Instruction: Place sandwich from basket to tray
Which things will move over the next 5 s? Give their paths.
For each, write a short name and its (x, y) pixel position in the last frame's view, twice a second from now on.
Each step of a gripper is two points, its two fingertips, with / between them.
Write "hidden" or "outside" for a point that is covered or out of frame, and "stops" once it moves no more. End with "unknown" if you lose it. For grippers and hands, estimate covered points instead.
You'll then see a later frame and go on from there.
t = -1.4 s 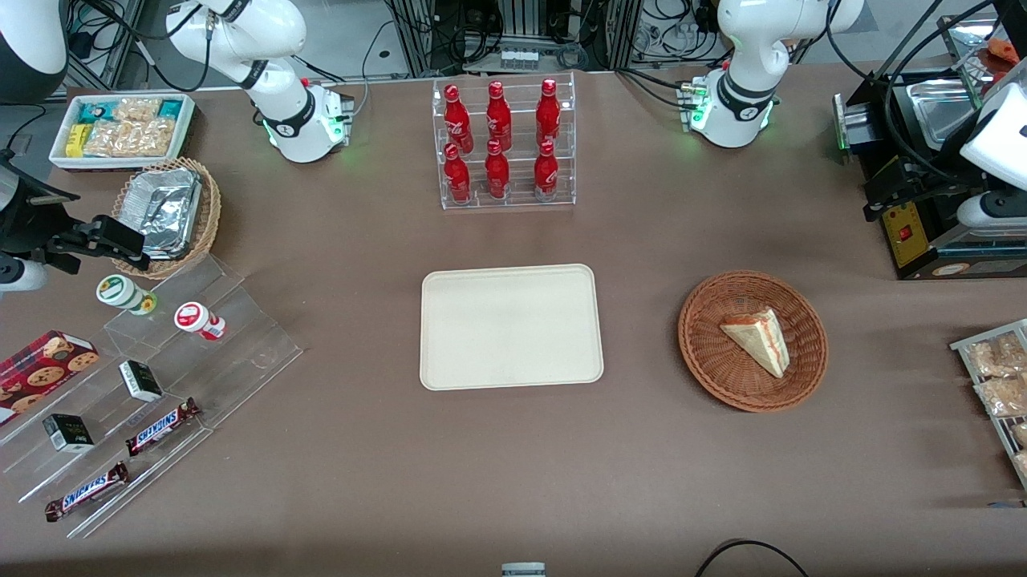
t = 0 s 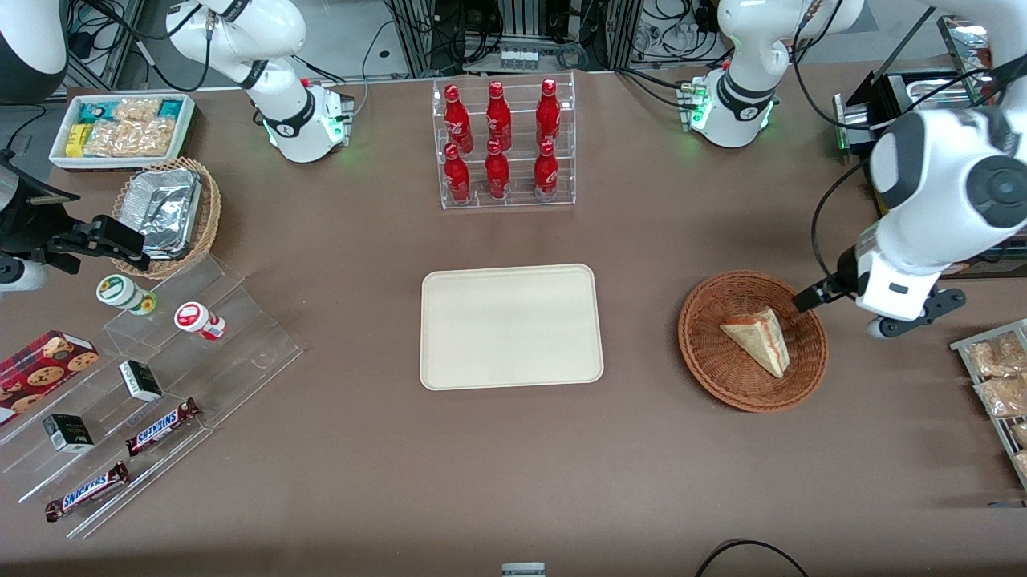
triangular sandwich: (759, 340) (759, 340) (759, 340) (760, 340) (761, 341) (763, 342) (692, 338) (585, 327) (535, 319) (519, 315) (518, 313)
gripper: (800, 306)/(846, 285) (775, 321)/(811, 294) (755, 331)/(788, 306) (746, 337)/(778, 312) (750, 333)/(764, 322) (765, 328)/(772, 323) (680, 314)/(688, 311) (570, 297)/(578, 295) (522, 296)/(529, 295) (514, 295)/(520, 295) (503, 295)/(526, 294)

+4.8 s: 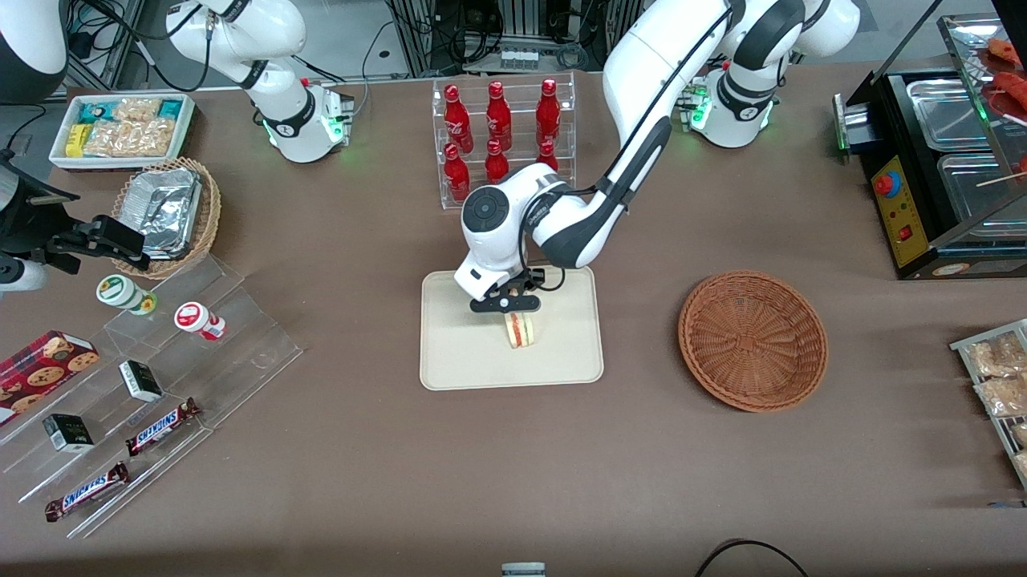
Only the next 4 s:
gripper: (511, 294)/(521, 294) (491, 296)/(531, 293) (556, 298)/(609, 288) (680, 298)/(739, 290) (775, 268)/(838, 265) (826, 250)/(891, 247) (832, 248)/(899, 247) (858, 241)/(926, 238) (863, 238)/(932, 234)

